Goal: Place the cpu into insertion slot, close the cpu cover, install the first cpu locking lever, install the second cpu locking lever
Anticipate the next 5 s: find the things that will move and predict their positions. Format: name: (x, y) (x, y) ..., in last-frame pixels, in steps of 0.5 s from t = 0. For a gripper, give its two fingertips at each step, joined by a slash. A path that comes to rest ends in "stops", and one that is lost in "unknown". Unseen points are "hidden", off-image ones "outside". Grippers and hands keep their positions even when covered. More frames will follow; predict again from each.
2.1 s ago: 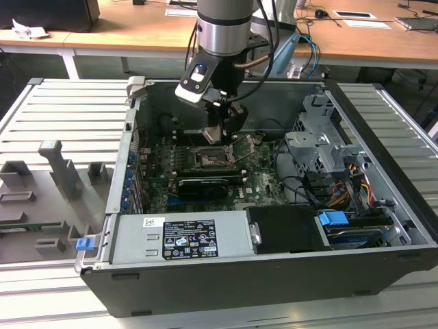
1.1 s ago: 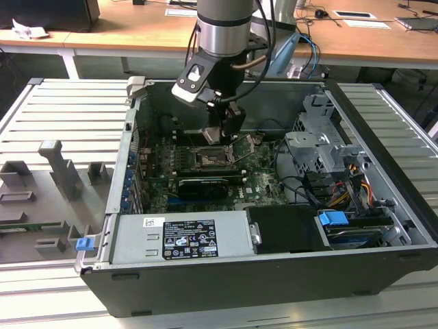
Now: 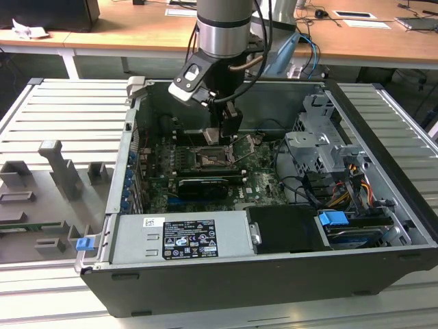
silver cpu chip: (213, 136) (213, 136) (213, 137) (213, 139) (213, 140) (213, 141) (213, 143) (213, 144) (213, 146) stops
gripper: (223, 147)/(216, 132) (222, 148)/(217, 133) (222, 150)/(217, 135) (222, 152)/(217, 136) (221, 153)/(217, 138) (221, 154)/(217, 139) (221, 155)/(217, 140) (221, 156)/(217, 141) stops

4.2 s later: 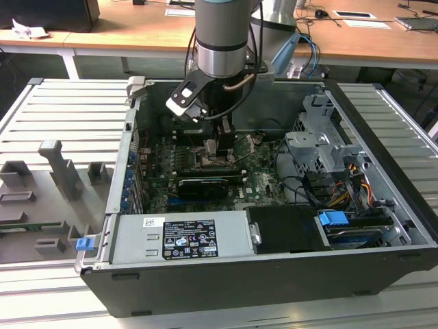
silver cpu chip: (213, 147) (213, 148) (213, 149) (212, 151) (212, 152) (212, 153) stops
gripper: (221, 160)/(217, 144) (220, 158)/(216, 144) (219, 160)/(216, 145) (218, 161)/(216, 147) (216, 164)/(215, 149) (215, 164)/(214, 149) (215, 165)/(213, 151) stops

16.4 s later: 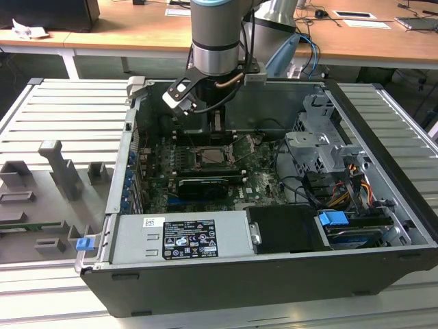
gripper: (215, 147)/(215, 147) (215, 147)/(215, 146) (215, 146)/(215, 145) (215, 144)/(215, 144) (216, 143)/(216, 143) (216, 143)/(216, 143) (217, 141)/(217, 141) (218, 141)/(218, 141) (220, 141)/(220, 140) stops

